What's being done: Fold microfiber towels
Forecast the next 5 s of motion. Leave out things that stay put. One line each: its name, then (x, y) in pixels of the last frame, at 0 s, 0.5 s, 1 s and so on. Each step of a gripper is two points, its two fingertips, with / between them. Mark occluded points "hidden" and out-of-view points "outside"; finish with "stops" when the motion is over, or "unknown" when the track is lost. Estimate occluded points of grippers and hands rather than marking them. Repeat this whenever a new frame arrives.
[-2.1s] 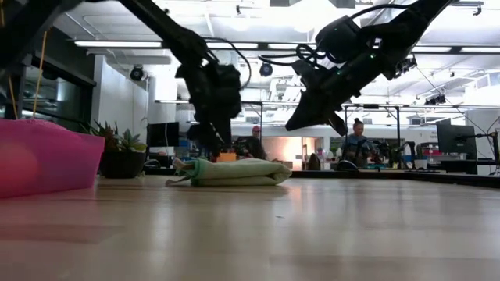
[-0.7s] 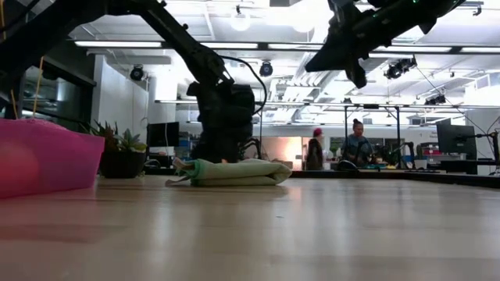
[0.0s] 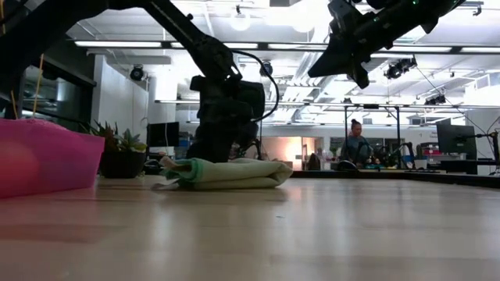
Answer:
light green microfiber towel: (229, 174) (215, 134) (121, 51) (43, 44) (37, 62) (31, 80) (25, 98) (27, 110) (35, 120) stops
robot's left gripper: (211, 184)/(219, 175) (211, 125)/(211, 124) (125, 40)/(125, 39) (38, 28)/(38, 28) outside outside outside outside (27, 132)/(21, 130) (11, 127)/outside (43, 127)/(5, 110)
robot's right gripper: (310, 75)/(310, 75) (311, 78)/(311, 78) (311, 79)/(311, 79) (312, 80)/(312, 80) (313, 81)/(313, 81) (314, 83)/(314, 83) (318, 88)/(318, 88) stops

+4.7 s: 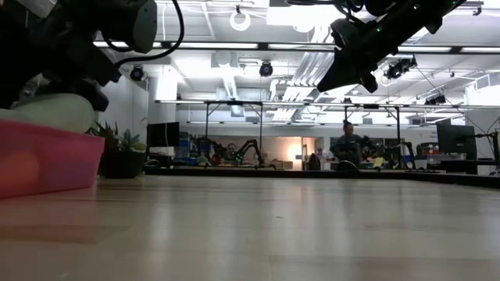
robot's left gripper: (17, 129)/outside (80, 110)/(47, 94) (65, 79)/(63, 78) (32, 126)/(32, 126) (34, 111)/(34, 111) (161, 20)/(161, 20) (143, 39)/(143, 39) (131, 57)/(131, 57) (129, 62)/(129, 62) (124, 61)/(124, 61) (124, 62)/(124, 61)
robot's right gripper: (319, 90)/(319, 90) (319, 90)/(319, 90) (319, 90)/(319, 90) (321, 92)/(321, 92) (321, 92)/(321, 92) (305, 66)/(305, 66) (303, 59)/(303, 59) (306, 44)/(306, 44) (322, 35)/(322, 35) (329, 38)/(329, 38) (374, 71)/(374, 71)

